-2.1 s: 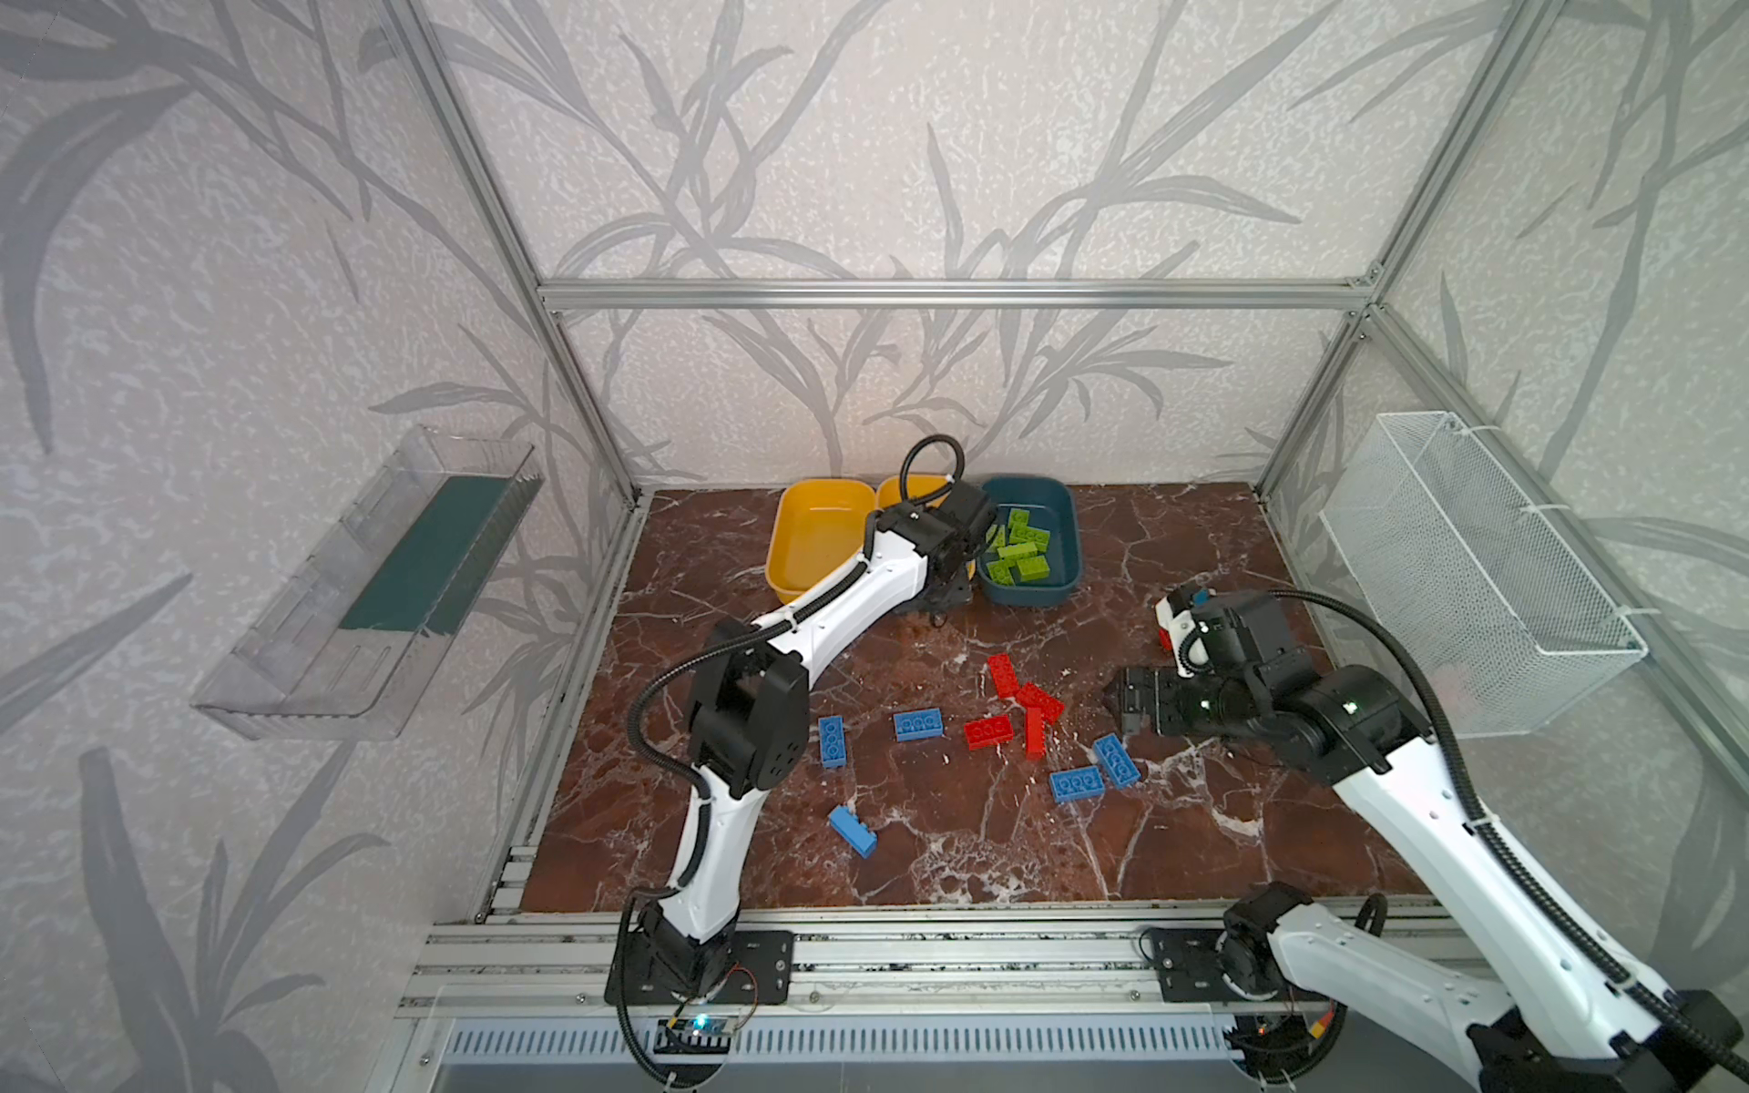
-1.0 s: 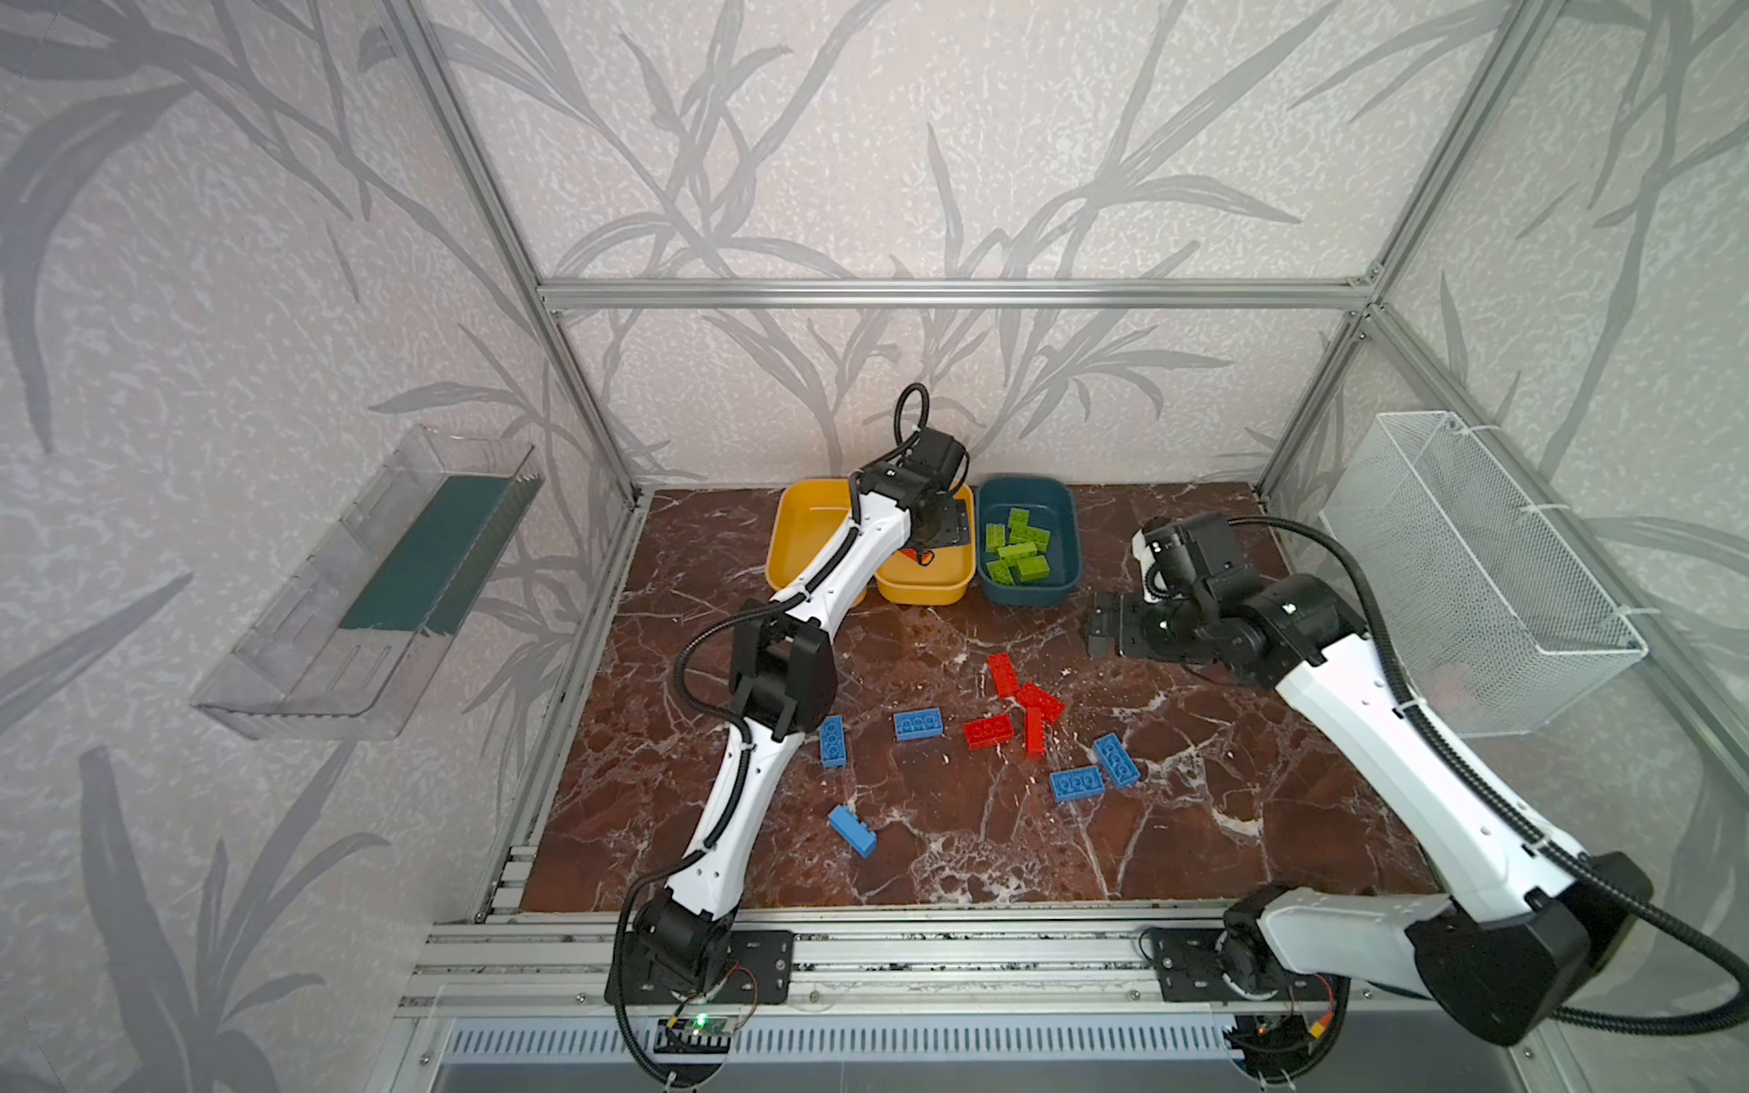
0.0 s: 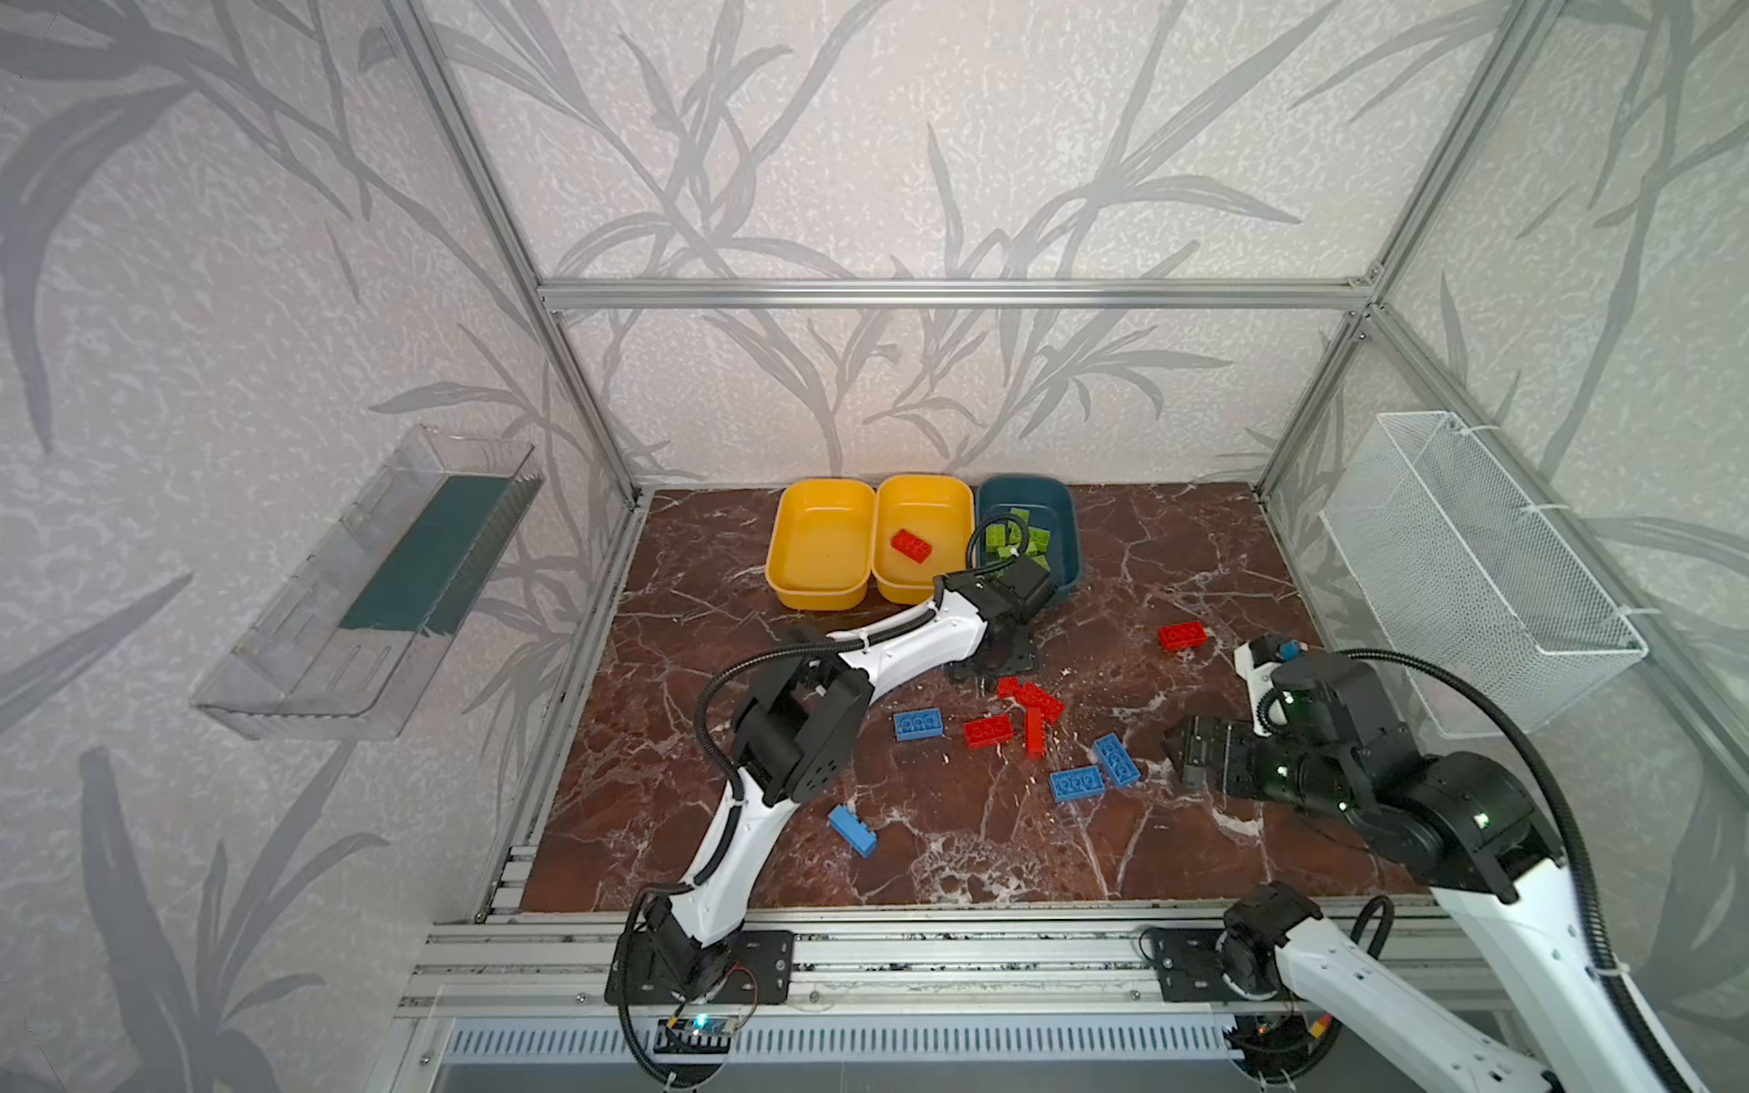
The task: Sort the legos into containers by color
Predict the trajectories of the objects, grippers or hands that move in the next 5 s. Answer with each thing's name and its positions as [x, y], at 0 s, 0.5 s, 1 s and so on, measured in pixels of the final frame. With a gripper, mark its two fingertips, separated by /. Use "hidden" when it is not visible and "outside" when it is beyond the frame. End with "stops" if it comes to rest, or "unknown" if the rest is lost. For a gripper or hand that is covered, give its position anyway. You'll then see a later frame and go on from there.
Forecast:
red lego brick: [1000, 672] [996, 663] [992, 653] [940, 573] [925, 549] [943, 557] stops
robot's left gripper: [972, 669]/[1022, 662] [989, 673]/[1018, 671] [983, 643]/[1001, 643] [910, 537]/[927, 534] [900, 524]/[923, 518] [899, 530]/[948, 515] [950, 640]/[1005, 653] [958, 714]/[1010, 744] [976, 707]/[1017, 745] [983, 721]/[999, 736] [960, 666]/[974, 676]
robot's right gripper: [1162, 737]/[1238, 747] [1172, 741]/[1248, 755] [1153, 724]/[1226, 739] [1095, 653]/[1165, 661] [1059, 606]/[1128, 609] [1062, 610]/[1131, 612] [1113, 698]/[1184, 700] [1149, 756]/[1220, 761] [1166, 781]/[1239, 789] [1162, 772]/[1237, 780] [1134, 724]/[1207, 730]

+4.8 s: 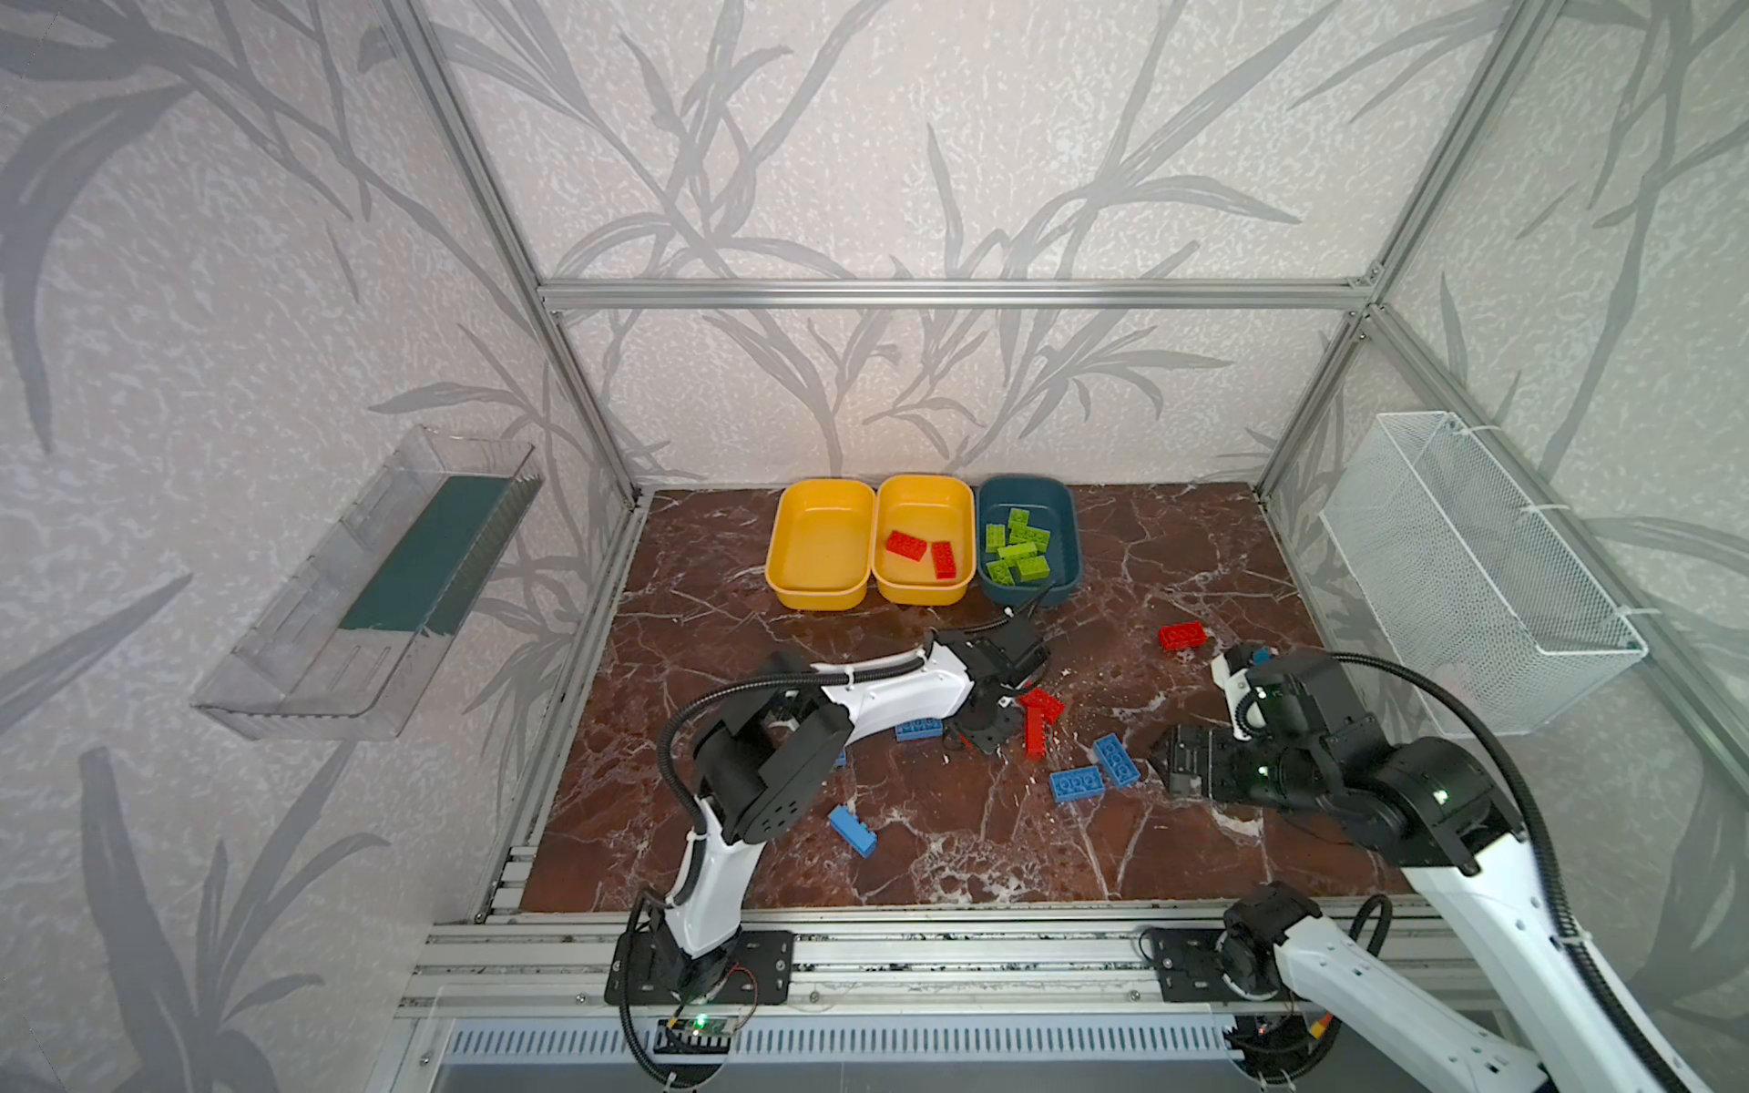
robot's left gripper: [975, 716]/[988, 728] [942, 558]/[958, 564] [910, 517]/[925, 520] [901, 509]/[950, 512] [909, 527]/[960, 527] [860, 603]/[924, 603] [771, 667]/[846, 659] [753, 677]/[830, 675] [768, 653]/[842, 653] stops
robot's right gripper: [1149, 753]/[1223, 761] [1113, 689]/[1184, 694] [1082, 640]/[1152, 646] [1063, 615]/[1132, 622] [1074, 646]/[1143, 653] [1076, 736]/[1131, 734] [1036, 760]/[1089, 756] [1013, 749]/[1062, 747] [1012, 746]/[1052, 746] [1014, 752]/[1043, 752] [1011, 738]/[1027, 738]

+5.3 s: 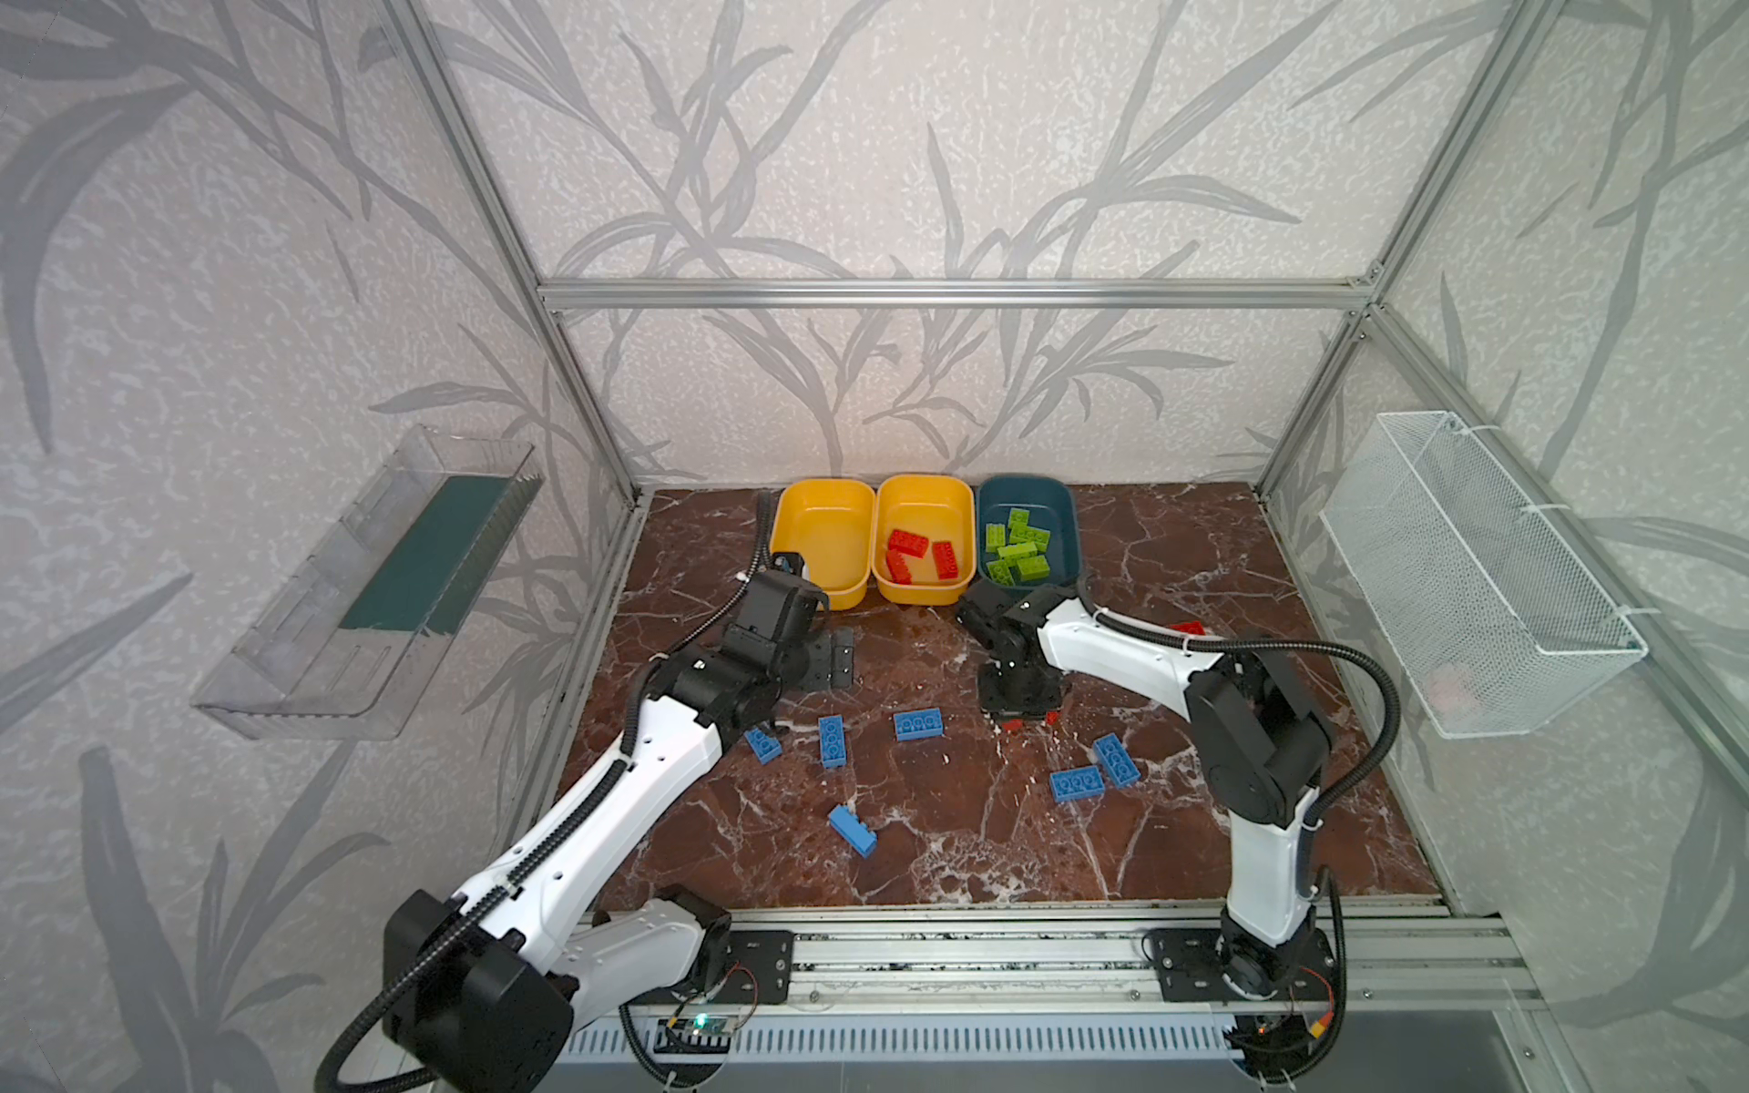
red lego brick: [1017, 713] hidden hidden [925, 563] stops
robot's left gripper: [771, 642]/[843, 645] [756, 641]/[829, 640] [729, 653]/[806, 644] [733, 648]/[809, 637] [789, 638]/[858, 627] [864, 663]/[933, 663] [865, 674]/[936, 675] [845, 672]/[917, 671] [837, 667]/[909, 666] [813, 651]/[883, 644] [818, 626]/[888, 621]
robot's right gripper: [1004, 718]/[1018, 717] [933, 595]/[946, 595] [916, 549]/[928, 551] [894, 530]/[929, 533] [967, 607]/[1007, 600] [1020, 708]/[1062, 700] [1023, 702]/[1065, 693] [1019, 703]/[1055, 695] [1026, 723]/[1052, 715] [1022, 711]/[1039, 705] [963, 601]/[981, 598]

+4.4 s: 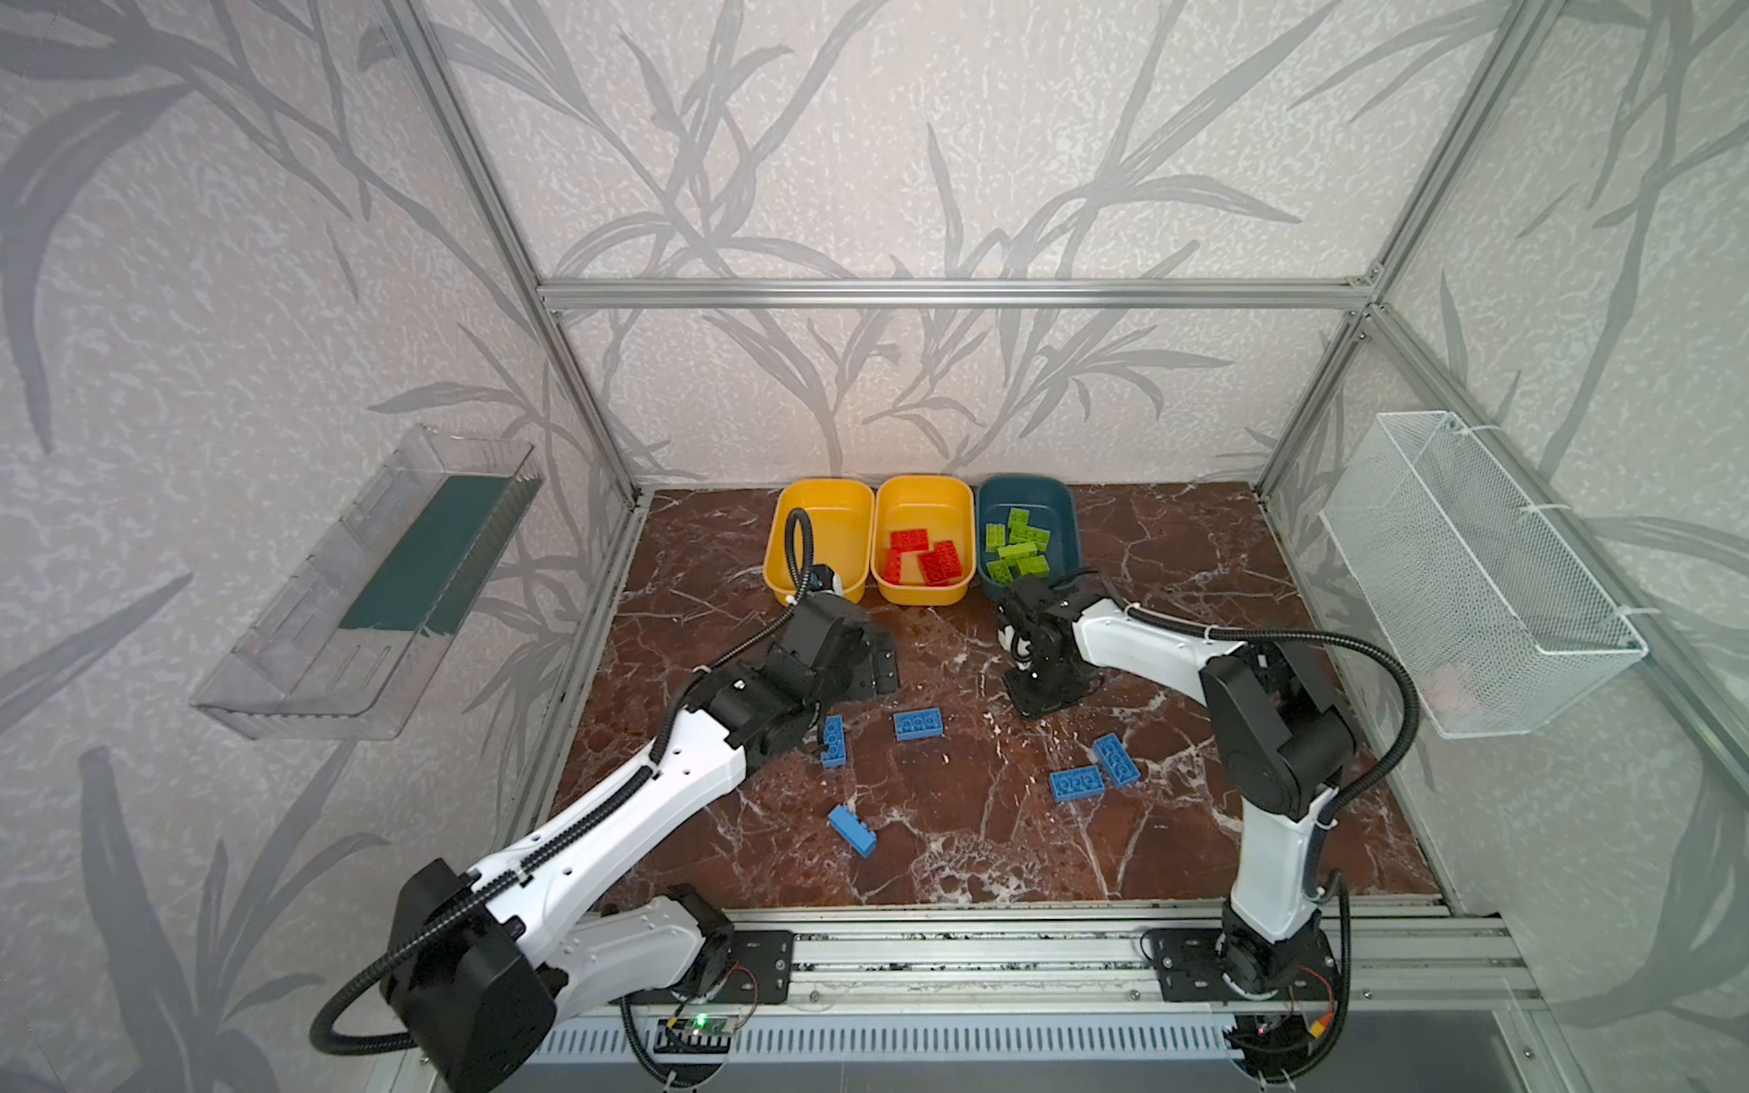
red lego brick: hidden hidden hidden [1181, 637] hidden [1181, 637] [1181, 637] [1179, 637] [1173, 637] [1169, 634] [1130, 620]
robot's left gripper: [819, 654]/[889, 647] [816, 632]/[886, 626] [804, 621]/[874, 616] [781, 622]/[854, 614] [833, 600]/[901, 596] [945, 597]/[1010, 607] [938, 598]/[1004, 610] [914, 591]/[981, 606] [896, 586]/[963, 600] [889, 583]/[956, 595] [874, 599]/[940, 606]
robot's right gripper: [1023, 714]/[1040, 708] [980, 628]/[997, 624] [923, 571]/[939, 571] [888, 525]/[928, 522] [1001, 517]/[1049, 519] [1133, 607]/[1187, 627] [1149, 625]/[1193, 662] [1156, 631]/[1193, 666] [1156, 621]/[1187, 652] [1167, 626]/[1182, 639] [1121, 616]/[1137, 627]

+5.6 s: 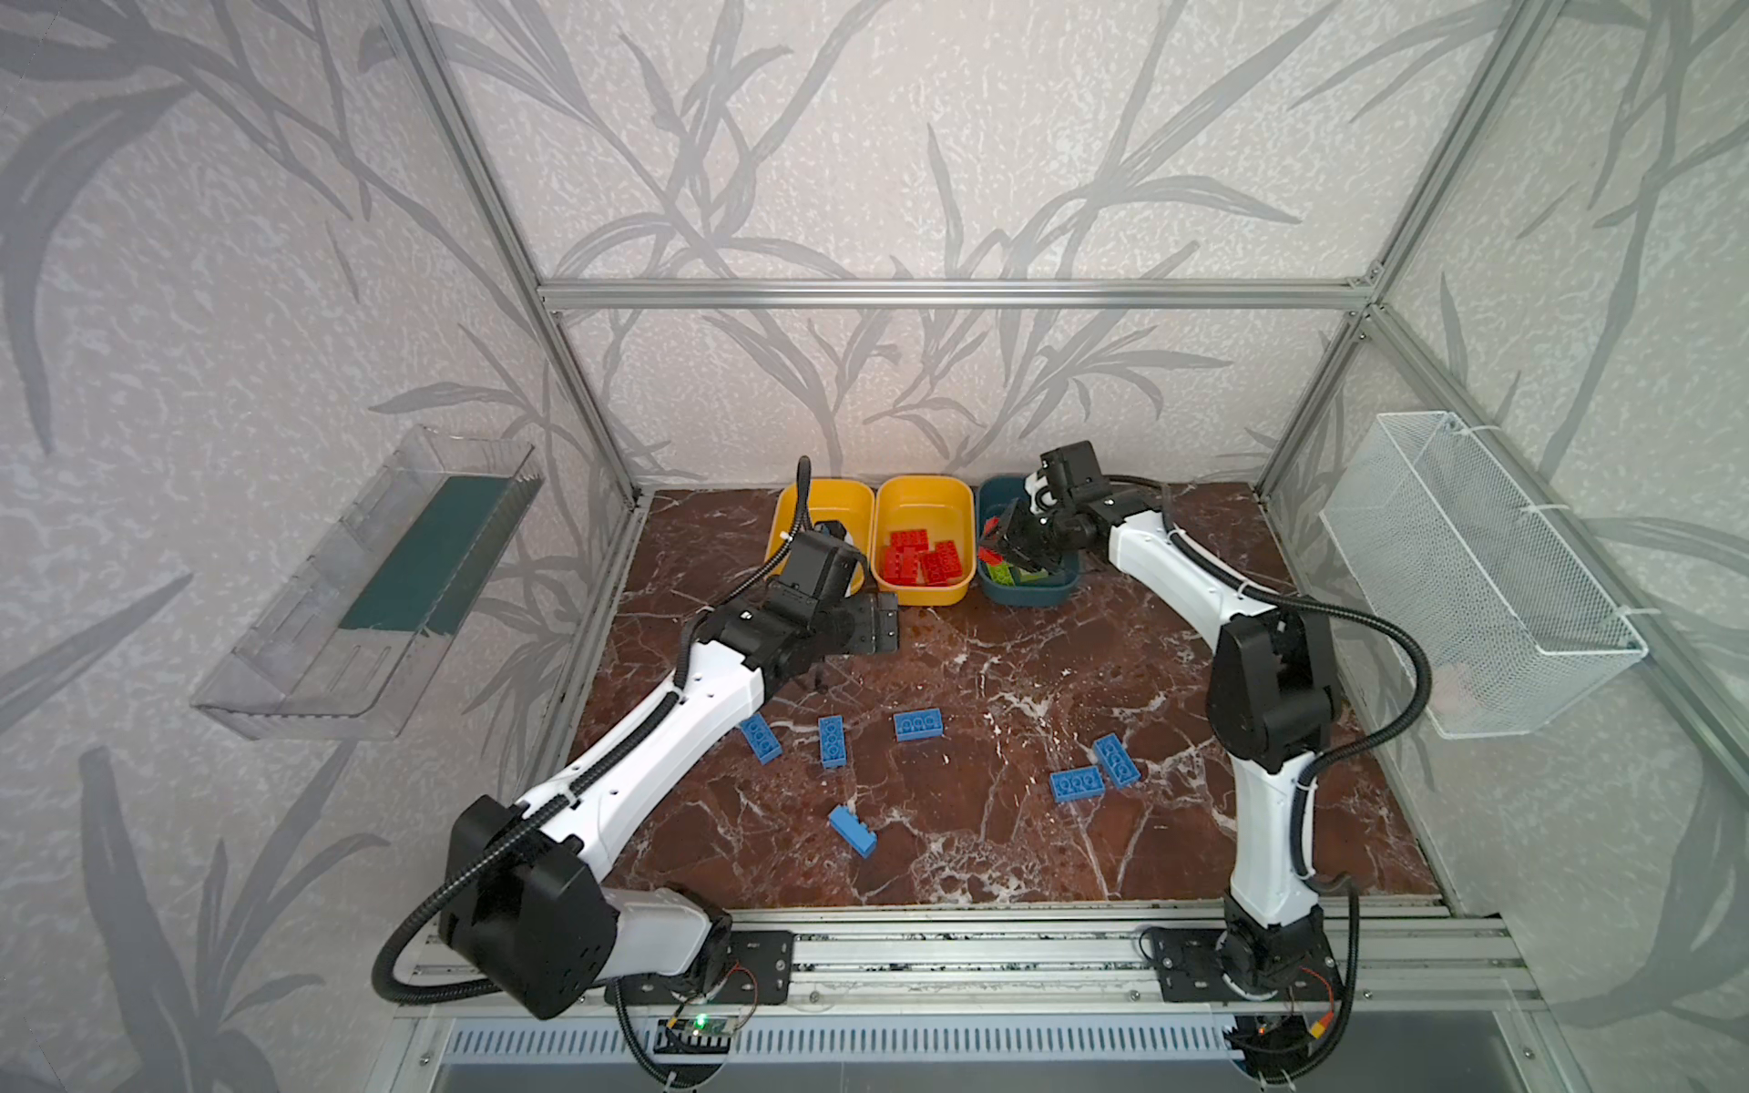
red lego brick: [997, 546] [929, 544] stops
blue lego brick: [831, 741] [831, 741] [831, 741] [831, 741] [831, 741] [831, 741] hidden hidden hidden [837, 668] [834, 573]
robot's left gripper: [827, 616]/[895, 615] [774, 622]/[846, 615] [756, 634]/[827, 623] [770, 706]/[834, 681] [798, 735]/[862, 711] [793, 751]/[859, 730] [795, 753]/[861, 738] [804, 748]/[856, 738] [821, 748]/[845, 744] [834, 669]/[852, 665] [824, 553]/[840, 547]
robot's right gripper: [982, 542]/[996, 551] [914, 520]/[942, 536] [905, 513]/[945, 533] [940, 565]/[996, 574] [1000, 660]/[1059, 668] [1031, 675]/[1091, 683] [1024, 671]/[1084, 680] [1010, 657]/[1070, 668] [999, 640]/[1060, 652] [988, 617]/[1047, 628] [1006, 604]/[1065, 619]

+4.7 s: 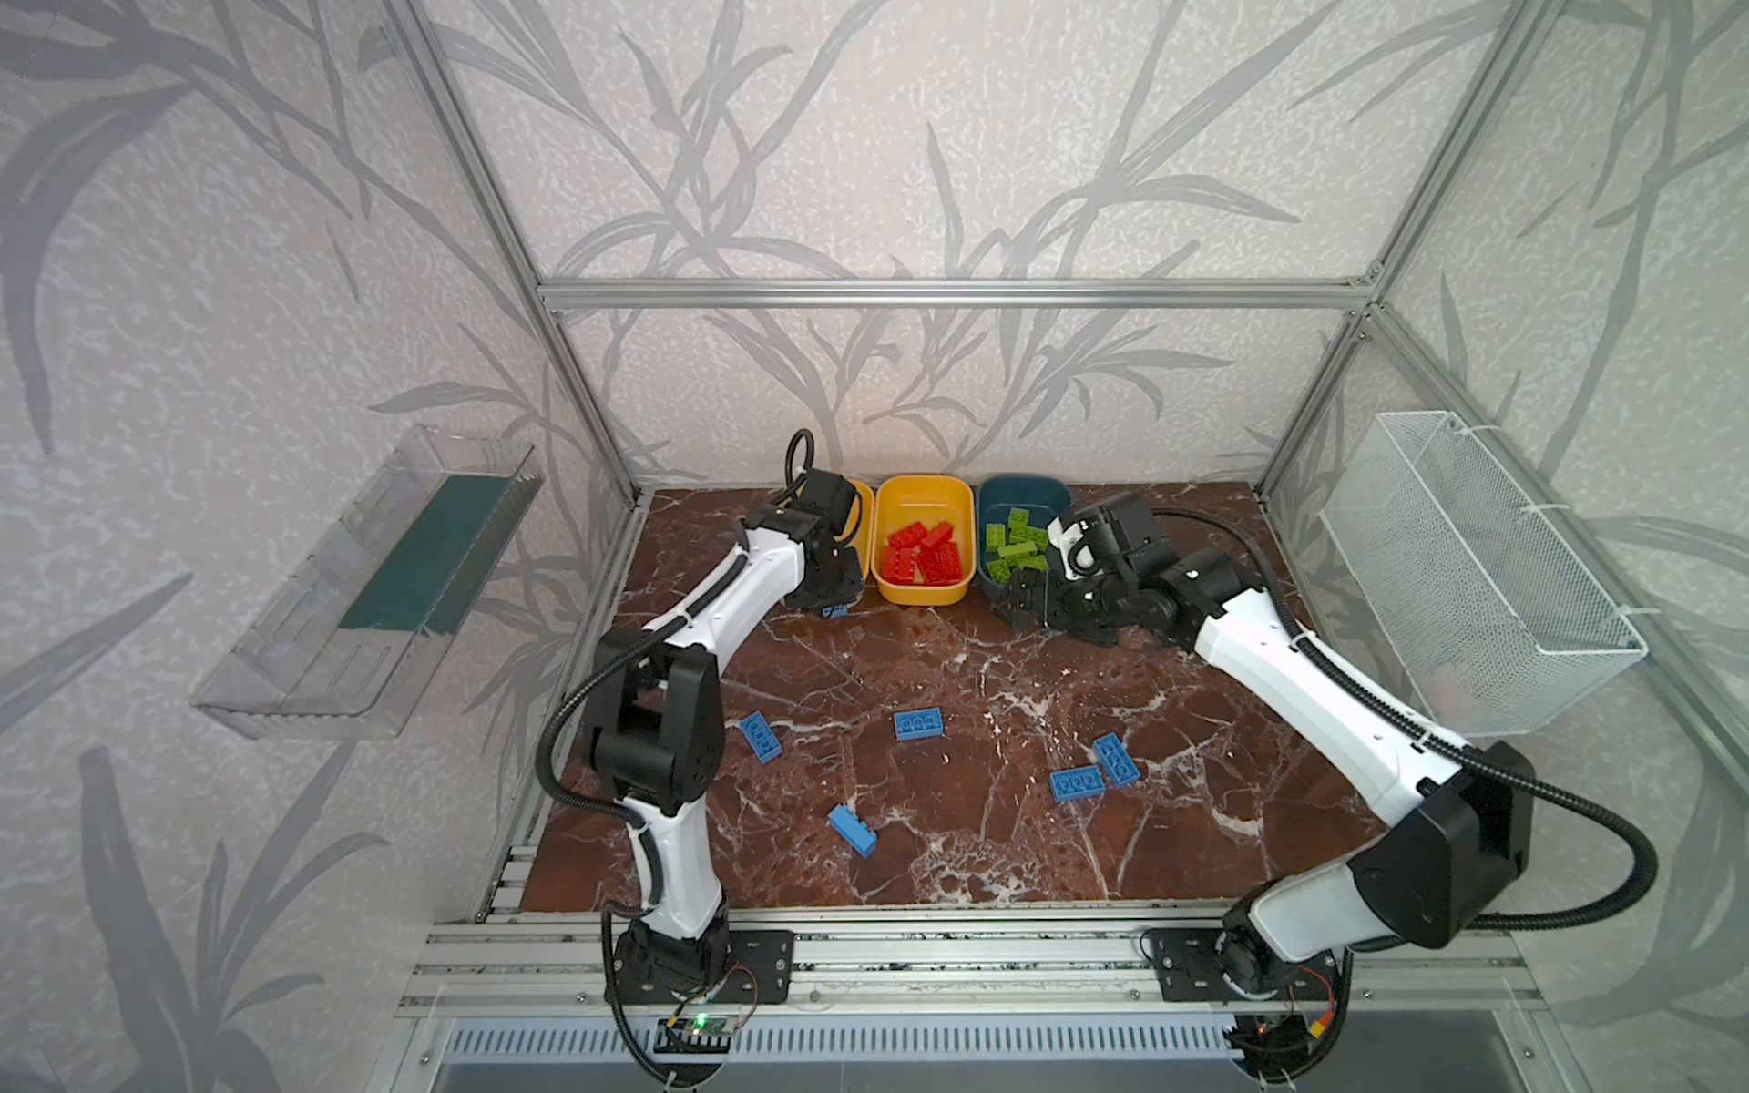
blue lego brick: [834, 601] [834, 549] [836, 541] [836, 541] [836, 541] [836, 541] [836, 541] [836, 541] [836, 541] hidden hidden
blue lego brick: [760, 735] [760, 735] [760, 735] [760, 735] [760, 735] hidden hidden [787, 574] [809, 549] hidden hidden
robot's left gripper: [826, 600]/[844, 596] [820, 536]/[854, 522] [797, 556]/[837, 539] [739, 699]/[782, 674] [734, 762]/[775, 733] [743, 759]/[782, 735] [756, 727]/[771, 718] [774, 572]/[790, 565] [793, 540]/[829, 522] [808, 572]/[847, 557] [830, 638]/[880, 640]
robot's right gripper: [994, 609]/[1053, 621] [1027, 599]/[1087, 617] [1043, 598]/[1104, 617] [1008, 636]/[1068, 648] [998, 671]/[1059, 678] [1022, 685]/[1085, 694] [1012, 674]/[1076, 681] [1000, 629]/[1062, 640] [1031, 613]/[1092, 630] [1061, 619]/[1126, 637] [1084, 669]/[1147, 689]

